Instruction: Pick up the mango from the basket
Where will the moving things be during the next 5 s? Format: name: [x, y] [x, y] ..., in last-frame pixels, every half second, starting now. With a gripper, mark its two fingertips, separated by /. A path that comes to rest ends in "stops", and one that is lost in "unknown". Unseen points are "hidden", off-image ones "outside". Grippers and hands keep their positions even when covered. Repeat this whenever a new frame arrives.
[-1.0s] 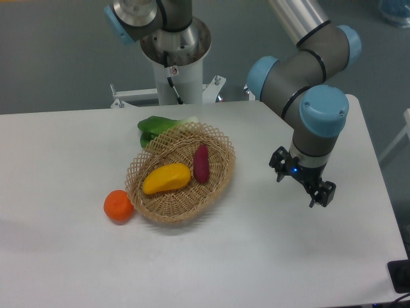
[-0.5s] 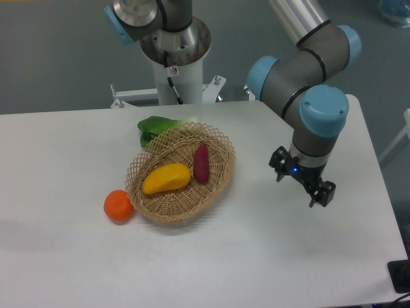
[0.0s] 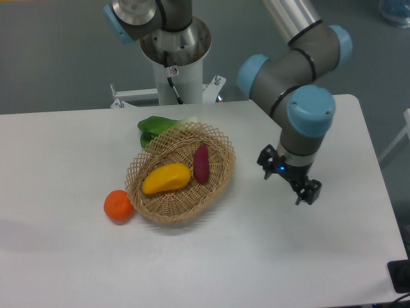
yellow mango: [167, 178] [167, 178] [166, 179] [166, 180] [165, 182] [165, 187] [164, 189] [170, 190] [191, 194] [220, 199] [246, 207]
gripper: [299, 200]/[270, 177] [254, 193]/[229, 168] [209, 182]/[188, 157] [197, 183]/[178, 158] [191, 188]/[171, 165] [184, 185]/[166, 161] [182, 183]/[168, 166] [183, 182]/[173, 170] [208, 187]/[196, 176] [238, 190]/[223, 179] [269, 199]/[252, 188]

